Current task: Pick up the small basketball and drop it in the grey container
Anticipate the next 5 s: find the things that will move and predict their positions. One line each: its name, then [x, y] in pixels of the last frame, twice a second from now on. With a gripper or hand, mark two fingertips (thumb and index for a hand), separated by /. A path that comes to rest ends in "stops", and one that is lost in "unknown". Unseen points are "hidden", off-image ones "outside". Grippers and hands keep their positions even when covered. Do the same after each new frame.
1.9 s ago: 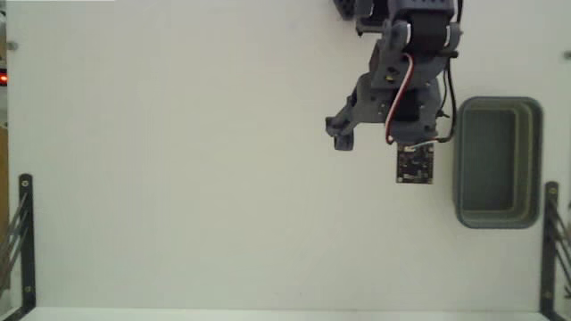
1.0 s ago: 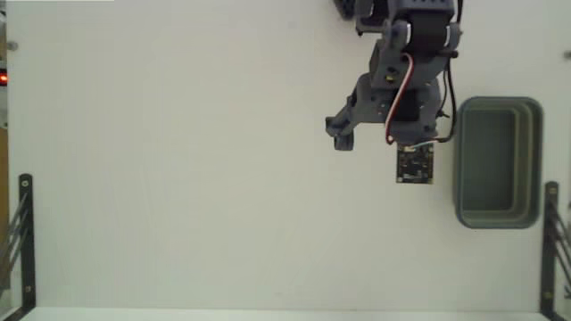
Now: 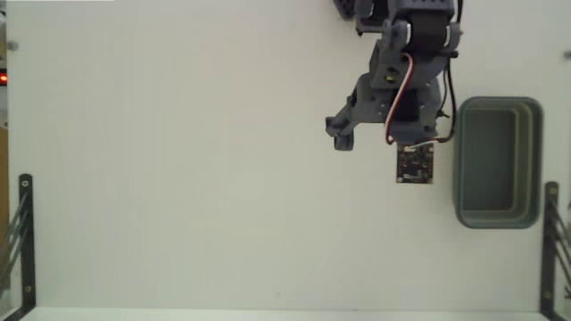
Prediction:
small orange basketball: hidden hidden hidden hidden hidden hidden hidden [264, 173] [262, 184] [274, 185] [297, 178]
human hand: outside outside outside outside outside outside outside [290, 170]/[244, 191] [258, 96]/[220, 128] [239, 52]/[205, 91] outside

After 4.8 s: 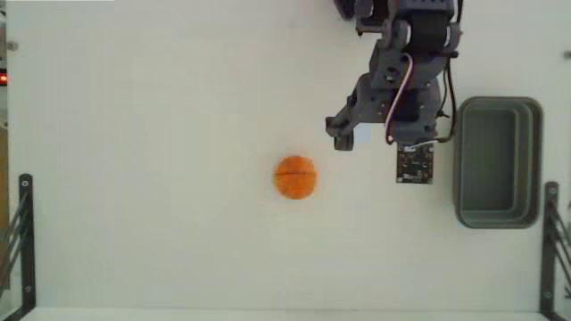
small orange basketball: [295, 177] [300, 180] [306, 183] [290, 186] stops

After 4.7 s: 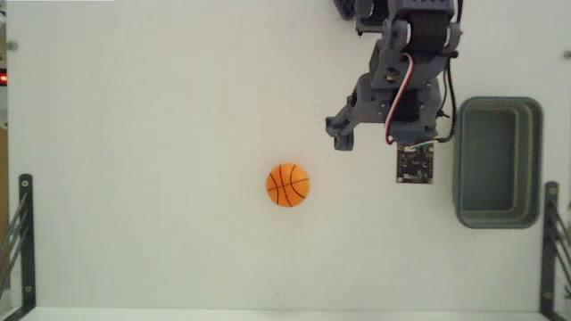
gripper: [386, 133]/[384, 60] [386, 133]/[384, 60] [386, 133]/[384, 60] [362, 131]/[373, 60] [340, 126]/[363, 58] [339, 125]/[362, 58] [337, 124]/[361, 58] [337, 124]/[361, 58] [335, 129]/[359, 62] [326, 148]/[352, 79] [319, 168]/[344, 99]

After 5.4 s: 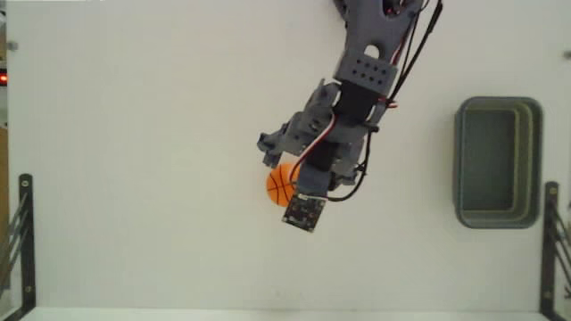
gripper: [308, 169]/[337, 102] [302, 180]/[332, 112] [296, 186]/[326, 119] [295, 187]/[326, 120] [295, 187]/[326, 120] [295, 189]/[325, 123] [294, 192]/[323, 126] [293, 191]/[323, 126] stops

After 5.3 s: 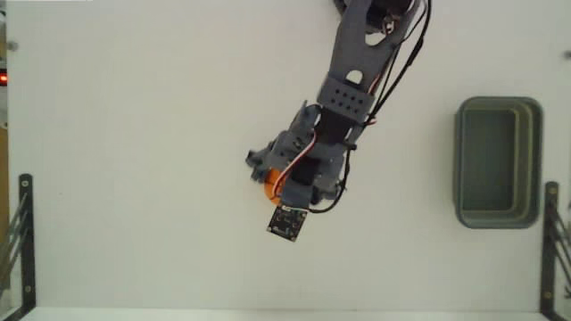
gripper: [293, 186]/[321, 123] [292, 187]/[321, 125] [292, 187]/[320, 126] [292, 187]/[319, 129] [292, 188]/[317, 132] [291, 188]/[316, 134] [291, 188]/[315, 137] [291, 188]/[314, 139] [291, 189]/[312, 143] stops

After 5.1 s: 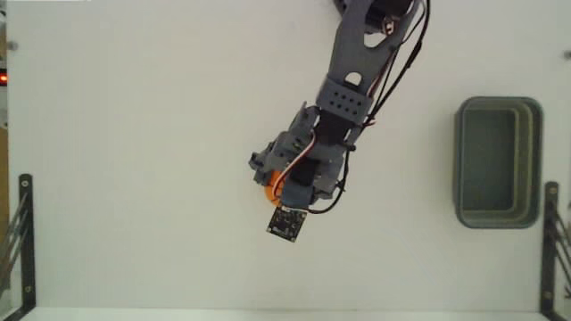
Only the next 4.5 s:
small orange basketball: [286, 185] [286, 185] [287, 184] [287, 185] [285, 192] [287, 196] [295, 200] [341, 213] [391, 216] [451, 206]
gripper: [291, 189]/[310, 146] [291, 189]/[310, 146] [292, 185]/[312, 142] [292, 188]/[313, 143] [292, 195]/[314, 148] [292, 200]/[314, 151] [302, 201]/[322, 151] [343, 213]/[353, 160] [397, 216]/[393, 161] [459, 206]/[439, 153]

